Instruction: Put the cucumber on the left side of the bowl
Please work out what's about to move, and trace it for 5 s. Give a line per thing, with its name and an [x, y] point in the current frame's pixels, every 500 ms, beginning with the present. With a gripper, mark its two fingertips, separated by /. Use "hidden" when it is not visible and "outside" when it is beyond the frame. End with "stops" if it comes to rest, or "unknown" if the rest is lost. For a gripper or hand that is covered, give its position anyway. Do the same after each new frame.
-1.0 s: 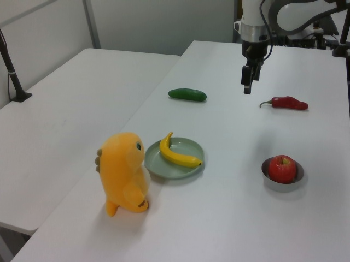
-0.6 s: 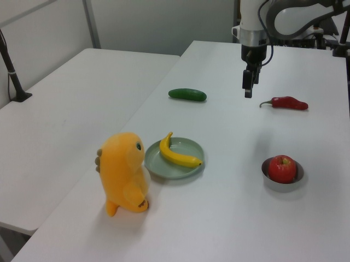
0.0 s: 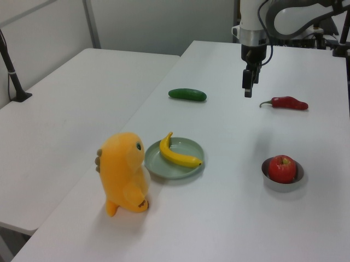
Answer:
green cucumber: [188, 95] [188, 95] [188, 95] [188, 95] [188, 95] [188, 95] [187, 93] [186, 89] [196, 85] [213, 111] [232, 134]
gripper: [255, 84]/[248, 97] [232, 81]/[224, 92] [211, 77]/[200, 88] [201, 79]/[189, 90] [199, 81]/[187, 92] [200, 86]/[189, 98] [196, 93]/[191, 99] [194, 87]/[188, 93] [206, 85]/[201, 90] [223, 110]/[219, 117] [243, 130]/[242, 139]

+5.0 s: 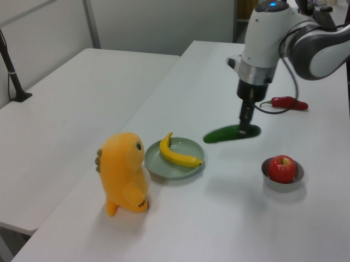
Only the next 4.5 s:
green cucumber: [232, 134] [259, 161] [270, 180] [274, 194] [280, 206] [287, 201] stops
gripper: [243, 130]/[241, 138] [273, 158]/[269, 166] [283, 176]/[279, 186] [284, 179]/[279, 191] [284, 171]/[278, 191] [263, 139]/[257, 158] [251, 96]/[243, 111] [251, 74]/[239, 84] [251, 79]/[238, 89] [249, 79]/[241, 90]

